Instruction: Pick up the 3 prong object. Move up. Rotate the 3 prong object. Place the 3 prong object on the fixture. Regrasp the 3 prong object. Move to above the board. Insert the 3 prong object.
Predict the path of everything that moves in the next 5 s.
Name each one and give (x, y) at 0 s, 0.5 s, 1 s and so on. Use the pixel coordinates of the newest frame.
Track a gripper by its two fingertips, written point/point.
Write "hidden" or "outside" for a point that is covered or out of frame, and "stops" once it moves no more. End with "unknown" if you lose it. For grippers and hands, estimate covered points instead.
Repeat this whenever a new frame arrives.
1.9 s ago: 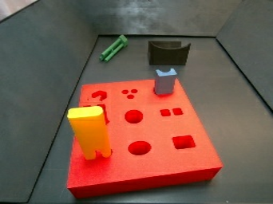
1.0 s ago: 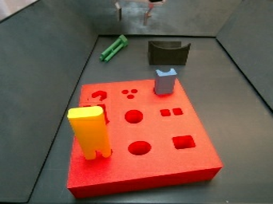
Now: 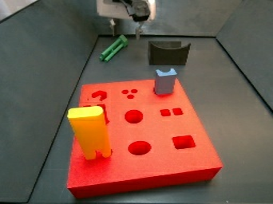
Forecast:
green three-prong object: (114, 48) (114, 48) (115, 48) (116, 49) (116, 49) (116, 42) (115, 34) (111, 28) (107, 24) (105, 22) (102, 20)
gripper: (137, 39)/(117, 36) (135, 47)/(115, 44) (134, 47)/(115, 44) (128, 47)/(120, 46) (129, 47)/(120, 45) (129, 43)/(120, 41) (129, 33)/(120, 32) (129, 25)/(118, 24) (127, 26)/(119, 24) (125, 27)/(120, 24) (124, 27)/(122, 23)

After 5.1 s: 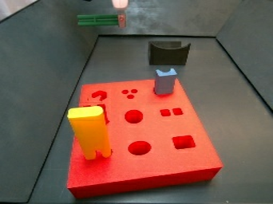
green three-prong object: (102, 20) (106, 19) (110, 18) (115, 17) (119, 16) (122, 16) (123, 22) (123, 34) (125, 40) (126, 45) (126, 45)
gripper: (123, 27)/(122, 23) (121, 27)/(124, 23) (120, 27)/(126, 23) (118, 27)/(127, 24) (118, 26)/(128, 24) (118, 25)/(128, 25) (117, 32)/(128, 31) (118, 44)/(128, 43) (114, 51)/(133, 50) (112, 43)/(135, 41) (112, 30)/(136, 28)

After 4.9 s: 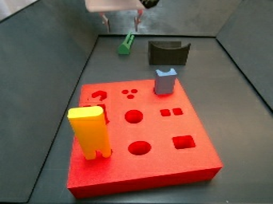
gripper: (112, 32)/(136, 31) (111, 27)/(134, 24) (112, 31)/(133, 25) (115, 32)/(130, 24) (119, 33)/(126, 23) (123, 33)/(122, 23) (127, 32)/(119, 24) (131, 31)/(115, 25) (134, 30)/(112, 26) (135, 28)/(111, 28) (134, 31)/(110, 32)

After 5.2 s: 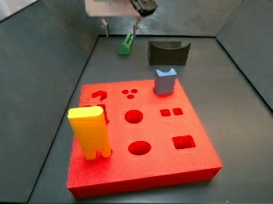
green three-prong object: (126, 45) (126, 45) (123, 45) (123, 35) (123, 22) (123, 10) (125, 1) (135, 5) (146, 8) (157, 10) (168, 3)
gripper: (134, 37)/(111, 37) (134, 47)/(112, 47) (128, 52)/(118, 52) (128, 42)/(118, 42) (129, 30)/(118, 30) (129, 15)/(117, 16) (129, 3)/(117, 4) (140, 12)/(127, 12) (153, 19)/(139, 19) (165, 19)/(151, 19) (179, 9)/(164, 10)

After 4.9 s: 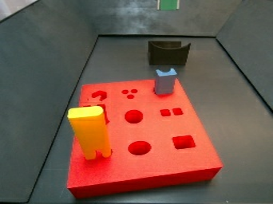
green three-prong object: (167, 2) (173, 6) (172, 12) (171, 15) (169, 31) (170, 38) (171, 44) stops
gripper: (176, 10)/(162, 11) (183, 9)/(169, 10) (183, 8)/(169, 8) (182, 11)/(168, 11) (178, 35)/(165, 34) (179, 40)/(166, 39) (186, 40)/(158, 39) (192, 18)/(161, 17) outside outside outside

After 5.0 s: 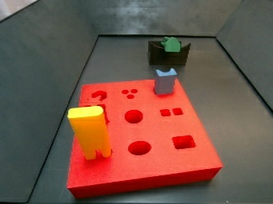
green three-prong object: (171, 44) (171, 44) (171, 44) (171, 44) (171, 44) (171, 44) (171, 44) (171, 44) (173, 40) (179, 17) (182, 0)
gripper: outside outside outside outside outside outside (189, 24)/(161, 24) (186, 44)/(159, 44) (180, 43)/(168, 44) (185, 21)/(171, 22) outside

